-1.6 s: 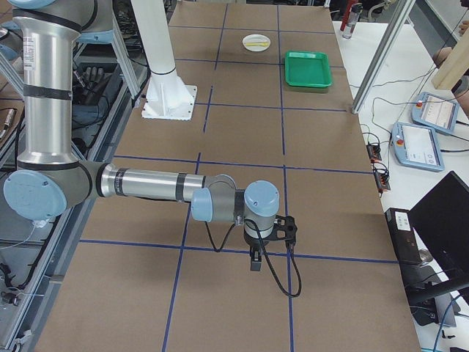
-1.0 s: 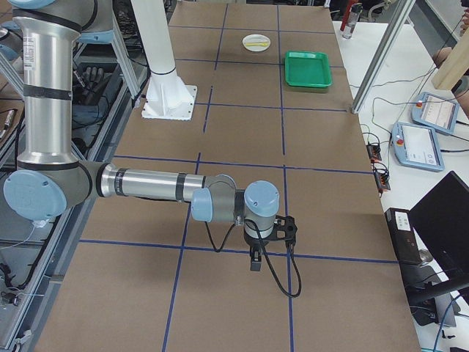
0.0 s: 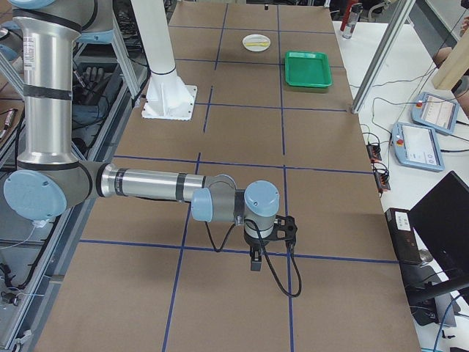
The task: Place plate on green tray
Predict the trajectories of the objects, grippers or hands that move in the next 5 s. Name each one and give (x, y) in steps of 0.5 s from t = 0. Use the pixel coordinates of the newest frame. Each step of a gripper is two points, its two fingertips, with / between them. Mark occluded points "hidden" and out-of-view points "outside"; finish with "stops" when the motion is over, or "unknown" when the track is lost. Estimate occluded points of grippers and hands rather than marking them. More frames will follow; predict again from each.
white plate with yellow utensils: (256, 43) (256, 43) (256, 43) (256, 43) (256, 43) (256, 43) (255, 41) (252, 39) (254, 34) (263, 36) (281, 46)
robot's left gripper: (264, 13)/(264, 19) (261, 25)/(261, 31) (258, 32)/(258, 38) (256, 35)/(256, 41) (255, 36)/(255, 42) (255, 40)/(255, 42) (253, 40)/(253, 40) (251, 35)/(250, 35) (252, 30)/(252, 30) (268, 33)/(268, 33) (284, 38)/(285, 38)

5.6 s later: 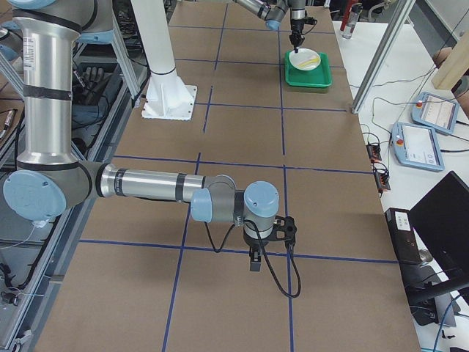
white plate with yellow utensils: (305, 59) (306, 66) stops
robot's left gripper: (293, 55)/(294, 55) (294, 63)/(295, 63) (293, 62)/(297, 63) (292, 52)/(300, 53) (289, 36)/(295, 36) (286, 18)/(288, 20) outside/(282, 4) outside/(266, 4) (261, 0)/(259, 6) outside/(259, 2) outside/(259, 1)

